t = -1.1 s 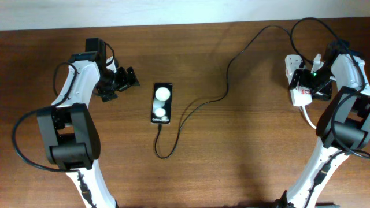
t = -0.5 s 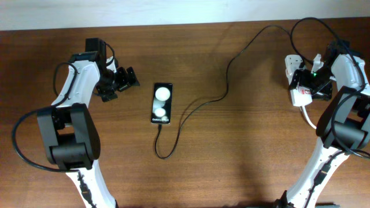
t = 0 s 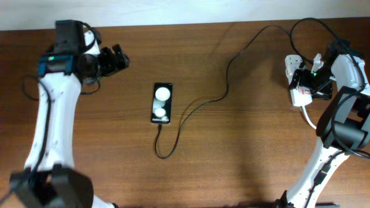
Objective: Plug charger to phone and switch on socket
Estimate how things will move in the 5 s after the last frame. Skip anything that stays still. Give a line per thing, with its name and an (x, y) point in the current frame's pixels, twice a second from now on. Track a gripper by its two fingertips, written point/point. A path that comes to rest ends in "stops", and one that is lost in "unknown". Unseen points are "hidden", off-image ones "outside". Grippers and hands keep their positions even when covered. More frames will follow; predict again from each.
robot's left gripper: (105, 73)/(129, 60) (95, 75)/(121, 65) (112, 125)/(136, 120) (107, 142)/(132, 137) (97, 131)/(128, 131) stops
robot's right gripper: (290, 88)/(313, 97) (290, 88)/(313, 97) (290, 88)/(313, 97) (290, 88)/(313, 97) (290, 88)/(313, 97) (290, 88)/(313, 97) (290, 88)/(313, 97) (290, 88)/(313, 97) (295, 81)/(319, 90) (308, 65)/(336, 74) (311, 62)/(340, 71)

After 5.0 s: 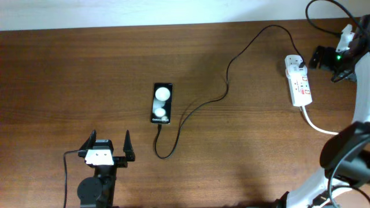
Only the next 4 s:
robot's right gripper: (311, 62)/(340, 71) (348, 42)/outside (273, 52)/(310, 48) (249, 85)/(277, 80) (241, 112)/(267, 105) (242, 136)/(267, 128) (243, 135)/(270, 126) (243, 133)/(271, 122) (243, 133)/(271, 122)

